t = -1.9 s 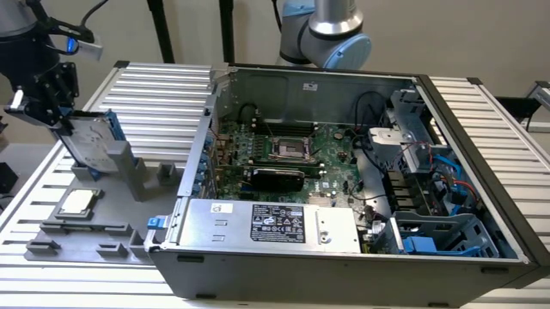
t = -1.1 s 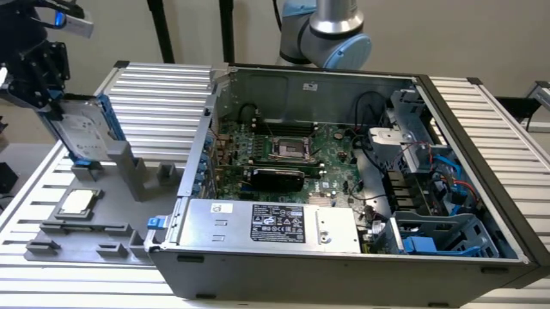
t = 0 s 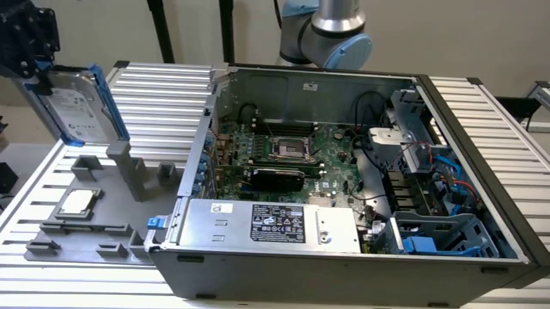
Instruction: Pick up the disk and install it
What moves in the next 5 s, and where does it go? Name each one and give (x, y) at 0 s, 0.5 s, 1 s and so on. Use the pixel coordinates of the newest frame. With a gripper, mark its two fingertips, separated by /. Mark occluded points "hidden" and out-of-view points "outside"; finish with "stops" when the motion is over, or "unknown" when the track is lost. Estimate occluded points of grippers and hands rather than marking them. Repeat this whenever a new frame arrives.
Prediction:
hard disk in blue caddy: (78, 105) (81, 94) (86, 82) (93, 69) (104, 57) (117, 47) (132, 43) (148, 40) (165, 38) (182, 38) (198, 39)
black two-finger gripper: (44, 94)/(48, 86) (46, 81)/(50, 74) (50, 68)/(54, 61) (56, 53)/(60, 47) (67, 40)/(71, 34) (80, 29)/(84, 24) (97, 25)/(101, 20) (115, 22)/(118, 17) (133, 20)/(136, 15) (151, 20)/(154, 15) (168, 22)/(171, 17)

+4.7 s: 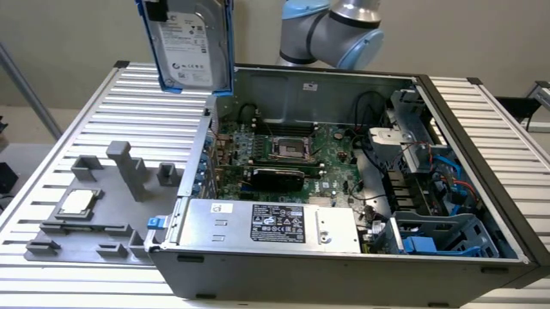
hard disk in blue caddy: (189, 38) (205, 40) (221, 43) (239, 47) (258, 52) (276, 56) (294, 60) (313, 65) (331, 71) (348, 76) (363, 82)
black two-finger gripper: (158, 21)/(161, 15) (175, 23)/(177, 18) (193, 26)/(195, 21) (211, 30)/(213, 24) (230, 34)/(231, 27) (250, 39)/(250, 31) (269, 43)/(269, 35) (289, 48)/(288, 40) (307, 53)/(306, 46) (324, 59)/(322, 51) (339, 65)/(336, 57)

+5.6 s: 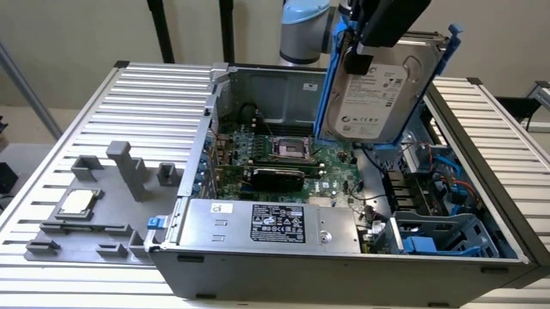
hard disk in blue caddy: (379, 89) (392, 95) (405, 102) (418, 109) (433, 116) (453, 124) (475, 132) (497, 139) (507, 142) stops
black two-finger gripper: (356, 73)/(352, 64) (369, 81)/(365, 71) (382, 88)/(378, 78) (394, 95)/(390, 85) (409, 103)/(404, 92) (434, 111)/(428, 100) (463, 119)/(455, 108) (493, 127)/(485, 115) (506, 131)/(498, 119) stops

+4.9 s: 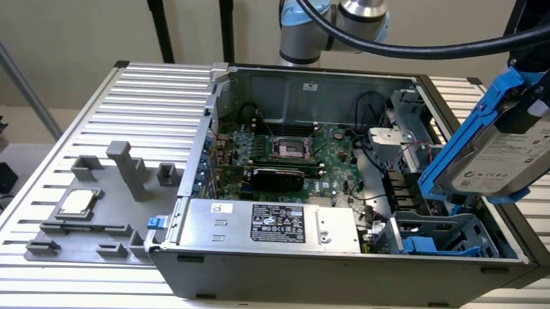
hard disk in blue caddy: (510, 143) (509, 145) (506, 150) (501, 159) (495, 166) (491, 171) (486, 176) (481, 182) (476, 187) (474, 192) (473, 194)
black two-finger gripper: (510, 132)/(501, 120) (508, 134)/(499, 122) (505, 139)/(496, 127) (499, 148)/(490, 136) (494, 155)/(485, 143) (489, 161)/(481, 148) (484, 167)/(476, 154) (479, 173)/(472, 160) (475, 179)/(468, 166) (473, 184)/(466, 171) (471, 185)/(465, 172)

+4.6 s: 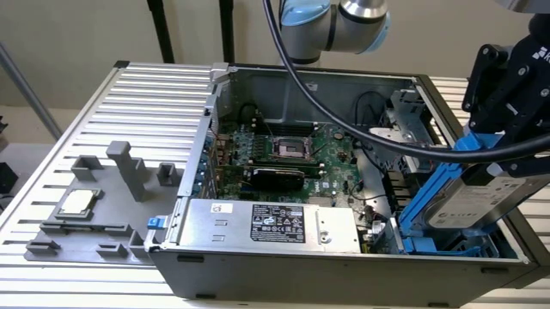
hard disk in blue caddy: (473, 193) (472, 194) (472, 195) (472, 194) (472, 194) (471, 193) (470, 194) (468, 196) (466, 198) stops

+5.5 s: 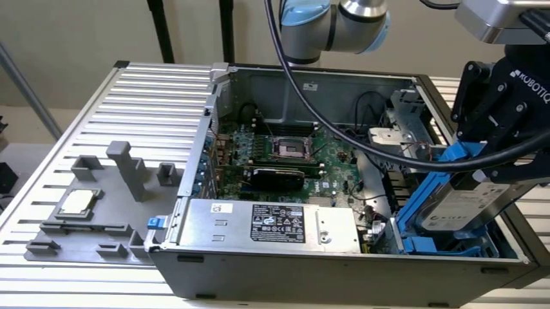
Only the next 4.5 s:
hard disk in blue caddy: (462, 200) (461, 202) (460, 203) (439, 227) (426, 241) stops
black two-finger gripper: (462, 190)/(455, 177) (460, 191)/(453, 178) (459, 192)/(452, 179) (457, 198)/(446, 170) (456, 201)/(442, 165) (457, 201)/(443, 165) (458, 201)/(444, 165) (459, 202)/(445, 165) (460, 196)/(450, 168) (461, 190)/(455, 172)

